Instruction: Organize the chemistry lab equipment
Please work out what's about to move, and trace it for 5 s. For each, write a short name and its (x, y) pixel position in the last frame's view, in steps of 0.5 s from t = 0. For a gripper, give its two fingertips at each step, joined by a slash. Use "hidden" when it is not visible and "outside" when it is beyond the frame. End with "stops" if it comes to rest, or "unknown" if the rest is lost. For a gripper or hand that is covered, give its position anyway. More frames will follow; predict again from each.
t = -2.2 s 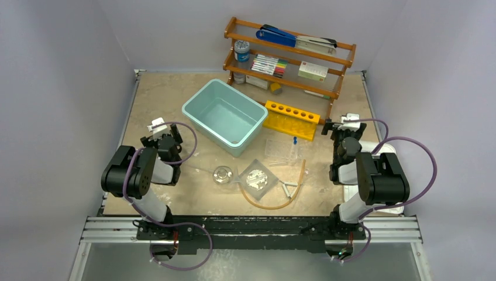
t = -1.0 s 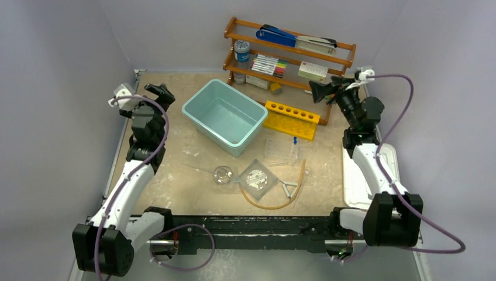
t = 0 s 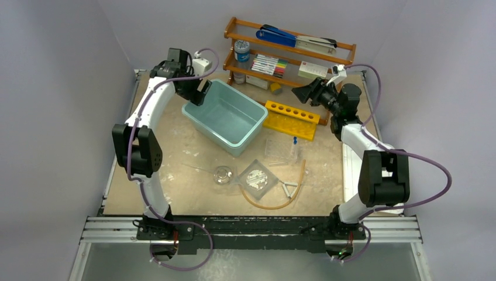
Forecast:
teal plastic bin: (224, 116) (222, 115) (221, 115) (212, 118) (207, 119) stops
robot's left gripper: (187, 93)/(203, 103) (191, 105)/(194, 107) (183, 112)/(187, 113) (171, 123)/(176, 123) (156, 113)/(178, 113) (153, 97)/(169, 93) (153, 111)/(168, 107) (150, 116)/(166, 112) stops
robot's right gripper: (293, 89)/(302, 89) (291, 90)/(300, 91) (282, 99)/(291, 99) (277, 102)/(292, 101) (278, 100)/(298, 98) (250, 120)/(256, 118) (230, 144)/(239, 134) (222, 173)/(229, 163) (223, 177)/(230, 167) (218, 176)/(224, 168) (220, 172)/(223, 168)

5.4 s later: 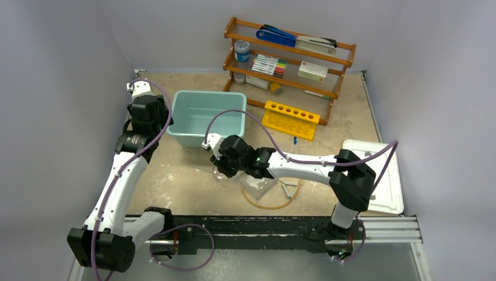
clear glass flask: (222, 172) (210, 165) (204, 143) (210, 119) (220, 121) (223, 125) stops
robot's left gripper: (149, 118)/(165, 113) (150, 120)/(165, 115) (150, 120)/(165, 115) (151, 122)/(166, 117) (152, 122)/(168, 118) (153, 122)/(168, 118) (186, 125)/(196, 125) (237, 153)/(256, 161) (233, 160)/(247, 164) (232, 167)/(239, 169) (229, 173)/(235, 175)
robot's right gripper: (219, 169)/(222, 166) (211, 162)/(213, 158) (198, 147)/(201, 143) (217, 109)/(220, 106) (219, 121)/(222, 119) (218, 121)/(223, 115) (220, 95)/(230, 86) (244, 84)/(258, 77) (256, 89)/(272, 82) (256, 94)/(271, 86) (256, 94)/(271, 86)

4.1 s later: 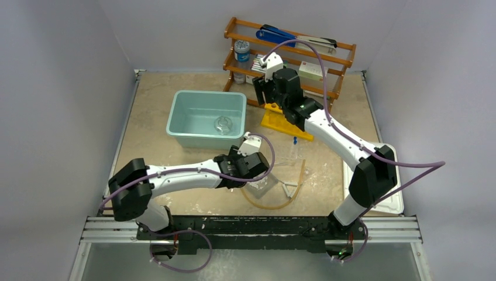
clear plastic funnel: (233, 180) (232, 180) (232, 180) (231, 179) hidden (196, 112) (198, 125) (198, 127) hidden hidden hidden
robot's left gripper: (233, 164)/(246, 168) (232, 168)/(239, 170) (231, 173)/(236, 174) (232, 171)/(234, 171) (235, 118)/(237, 118) (193, 95)/(194, 95) (192, 115)/(194, 115) (186, 119)/(197, 114) (189, 105)/(204, 100) (197, 137)/(208, 134) (186, 134)/(199, 129)
robot's right gripper: (257, 91)/(273, 84) (256, 94)/(271, 86) (256, 94)/(271, 86) (256, 94)/(271, 86) (256, 94)/(271, 87) (251, 102)/(264, 95) (251, 107)/(265, 100) (254, 114)/(268, 108) (261, 124)/(271, 120) (251, 161)/(260, 157) (223, 168)/(233, 158)

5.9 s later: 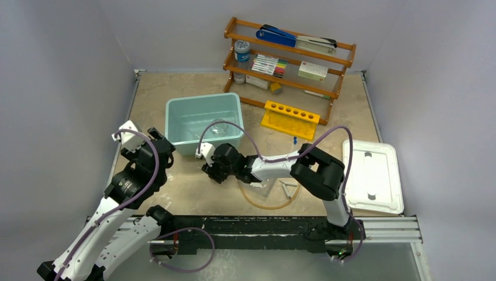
robot's left gripper: (148, 148)/(163, 137) (146, 149)/(161, 138) (139, 149)/(153, 137) (140, 148)/(154, 137) (146, 146)/(160, 135) (203, 130)/(216, 129) (246, 143)/(264, 151) (239, 135)/(256, 143) (222, 133)/(241, 139) (213, 137)/(232, 141) (210, 138)/(229, 142)
robot's right gripper: (209, 176)/(213, 169) (212, 173)/(212, 173) (202, 161)/(202, 161) (206, 124)/(206, 124) (210, 130)/(215, 121) (243, 89)/(256, 83) (290, 112)/(304, 112) (267, 167)/(280, 169) (275, 184)/(287, 187) (284, 180)/(298, 182) (278, 178)/(291, 178)

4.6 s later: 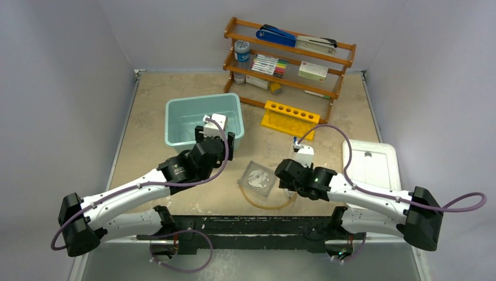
white clay triangle: (288, 188) (288, 188) (288, 188) (287, 190) (285, 192) hidden hidden hidden hidden (205, 128) (205, 128)
amber rubber tubing: (277, 194) (277, 194) (277, 194) (276, 194) (271, 190) stops
robot's left gripper: (213, 137)/(231, 141) (208, 138)/(227, 142) (205, 137)/(225, 140) (205, 137)/(225, 140) (203, 137)/(223, 140) (193, 132)/(213, 133) (178, 136)/(198, 135) (171, 138)/(192, 136) (175, 137)/(196, 135) (185, 135)/(206, 134) (245, 153)/(262, 162)
robot's right gripper: (283, 179)/(297, 181) (277, 179)/(289, 179) (276, 181)/(287, 182) (278, 187)/(286, 188) (280, 182)/(280, 182) (255, 133)/(255, 133) (226, 108)/(226, 108) (211, 115)/(211, 115) (208, 117)/(208, 116) (206, 117)/(215, 112) (277, 85)/(290, 85)

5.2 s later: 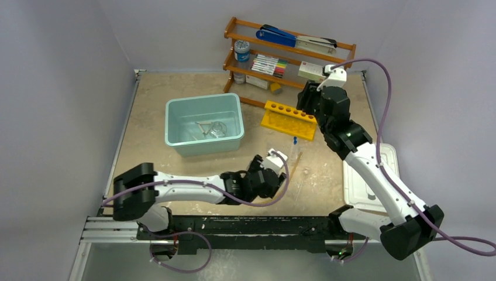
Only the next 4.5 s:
robot's left gripper: (262, 170)/(276, 182) (276, 183)/(287, 194) (282, 190)/(284, 191) (280, 172)/(281, 173) (269, 148)/(270, 149) (232, 121)/(233, 121) (205, 86)/(206, 86) (185, 81)/(187, 81) (191, 102)/(192, 101) (196, 121)/(197, 120)
robot's right gripper: (299, 94)/(312, 95) (302, 101)/(315, 103) (302, 104)/(316, 105) (301, 107)/(314, 107) (298, 109)/(311, 110) (292, 110)/(305, 110) (290, 107)/(303, 107) (289, 108)/(302, 108) (286, 115)/(298, 114) (286, 118)/(298, 118)

